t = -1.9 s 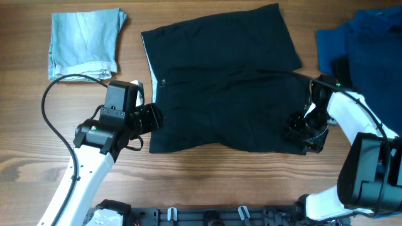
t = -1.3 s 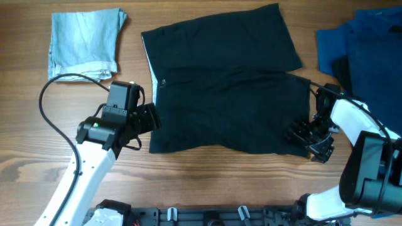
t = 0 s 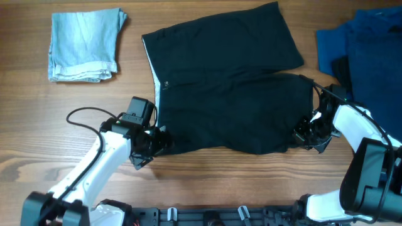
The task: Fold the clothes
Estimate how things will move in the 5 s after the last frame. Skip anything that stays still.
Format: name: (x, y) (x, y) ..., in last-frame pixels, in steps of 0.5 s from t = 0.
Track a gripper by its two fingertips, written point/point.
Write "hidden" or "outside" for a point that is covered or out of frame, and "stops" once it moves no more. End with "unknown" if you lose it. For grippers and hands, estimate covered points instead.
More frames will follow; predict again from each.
black shorts: (227, 85) (227, 85) (226, 85) (225, 86) (225, 86) (217, 76) (214, 74) (212, 74) (211, 73) (215, 79) (220, 85)
robot's left gripper: (149, 160)/(172, 145) (160, 156)/(168, 149) (160, 159)/(160, 159) (148, 163)/(148, 163) (143, 142)/(143, 142) (129, 100)/(129, 100) (122, 83)/(122, 83) (130, 75)/(130, 74) (130, 55)/(139, 51) (149, 68)/(152, 67) (150, 60)/(156, 58)
robot's right gripper: (295, 142)/(296, 143) (295, 141)/(295, 141) (298, 134)/(299, 134) (311, 133)/(311, 133) (318, 105)/(319, 105) (295, 46)/(296, 46) (275, 46)/(276, 46) (259, 43)/(262, 44) (256, 40)/(261, 40) (271, 80)/(272, 81) (280, 109)/(280, 109)

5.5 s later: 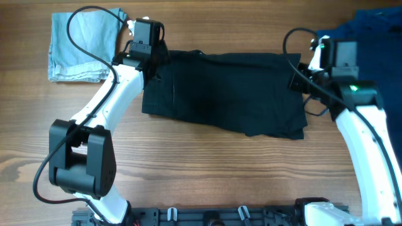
robot's left gripper: (153, 52)/(157, 51) (158, 55)/(162, 53) (164, 59)/(164, 59) (163, 59)/(165, 59) (163, 58)/(165, 58) (163, 58)/(165, 58) (163, 59)/(165, 58) (149, 57)/(160, 53) (144, 101)/(167, 92) (142, 97)/(163, 88) (147, 97)/(166, 89)
robot's right gripper: (297, 74)/(297, 74) (277, 68)/(277, 68) (281, 53)/(281, 53) (285, 60)/(285, 60) (256, 34)/(256, 34) (234, 63)/(236, 63) (238, 92)/(238, 92) (224, 121)/(224, 121) (223, 107)/(223, 107) (221, 97)/(222, 97) (224, 91)/(224, 91)

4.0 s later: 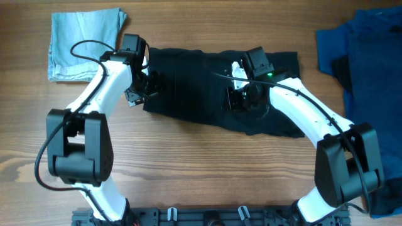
black shorts: (226, 90) (227, 90) (228, 90) (229, 90) (222, 89) (217, 88) (199, 80) (197, 79) (197, 79) (200, 82) (200, 82)
robot's left gripper: (144, 101)/(167, 92) (142, 97)/(163, 88) (147, 97)/(166, 89) (166, 98)/(167, 98) (155, 94)/(155, 94) (151, 80)/(151, 80) (139, 68)/(139, 68) (139, 68)/(139, 68) (138, 71)/(139, 71) (145, 74)/(146, 74) (145, 74)/(146, 74)
robot's right gripper: (223, 107)/(223, 107) (221, 97)/(222, 97) (224, 91)/(224, 91) (220, 101)/(220, 101) (217, 91)/(218, 91) (207, 105)/(208, 105) (191, 111)/(191, 111) (186, 78)/(186, 78) (180, 86)/(180, 86) (186, 54)/(186, 54) (183, 60)/(183, 60)

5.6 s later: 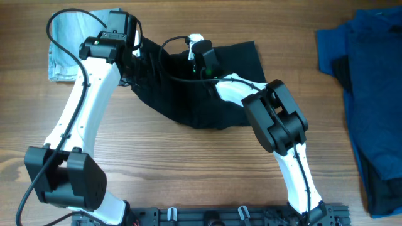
black shorts: (200, 83) (200, 80) (200, 80) (201, 81) (202, 82) (206, 84) (215, 86) (220, 86) (222, 87) stops
robot's left gripper: (145, 75)/(145, 75) (143, 69)/(144, 69) (142, 68)/(143, 68) (138, 68)/(138, 68) (155, 63)/(155, 63) (155, 64)/(155, 64) (181, 66)/(181, 66) (194, 61)/(195, 61) (218, 78)/(219, 78) (224, 71)/(243, 81) (202, 50)/(214, 52)
robot's right gripper: (177, 59)/(177, 59) (203, 83)/(203, 83) (188, 115)/(188, 115) (195, 91)/(195, 91) (184, 80)/(184, 80) (187, 76)/(188, 76) (252, 92)/(253, 92) (262, 99)/(262, 99) (262, 99)/(262, 99) (262, 99)/(263, 99) (267, 77)/(267, 77)

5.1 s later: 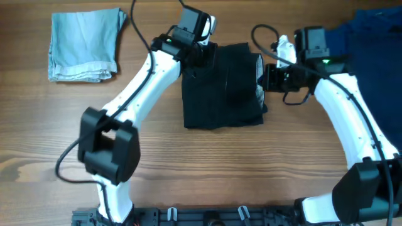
black shorts: (223, 87) (223, 87) (223, 87) (223, 87) (224, 87) (224, 87) (224, 87) (224, 87) (224, 87) (222, 87) (214, 85)
robot's left gripper: (206, 53)/(213, 55) (212, 58)/(218, 59) (214, 42)/(219, 42) (235, 84)/(235, 84) (220, 109)/(220, 109) (249, 109)/(249, 109) (241, 117)/(241, 117) (236, 123)/(236, 123) (231, 126)/(231, 126) (209, 120)/(210, 120) (168, 100)/(171, 98)
robot's right gripper: (259, 82)/(260, 82) (248, 114)/(249, 114) (250, 72)/(250, 72) (247, 65)/(247, 65) (247, 63)/(247, 63) (247, 64)/(247, 64) (247, 64)/(247, 64) (245, 61)/(248, 62) (308, 30)/(332, 43) stops

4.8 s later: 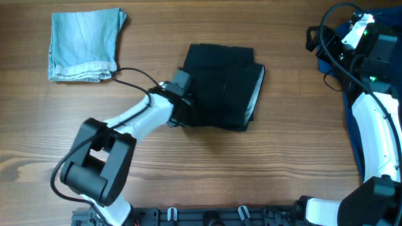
black shorts: (219, 87) (207, 83) (207, 83) (193, 80) (182, 78) (181, 77) (181, 77) (179, 75) (170, 60) (138, 39) (106, 33)
robot's left gripper: (187, 116)/(189, 115) (149, 67)/(152, 66) (219, 88)/(219, 88) (206, 118)/(206, 118) (131, 53)/(146, 52) (126, 76)/(155, 71) (135, 93)/(160, 88) (148, 92)/(149, 92) (137, 75)/(138, 75) (112, 37)/(113, 37) (58, 32)/(60, 32)

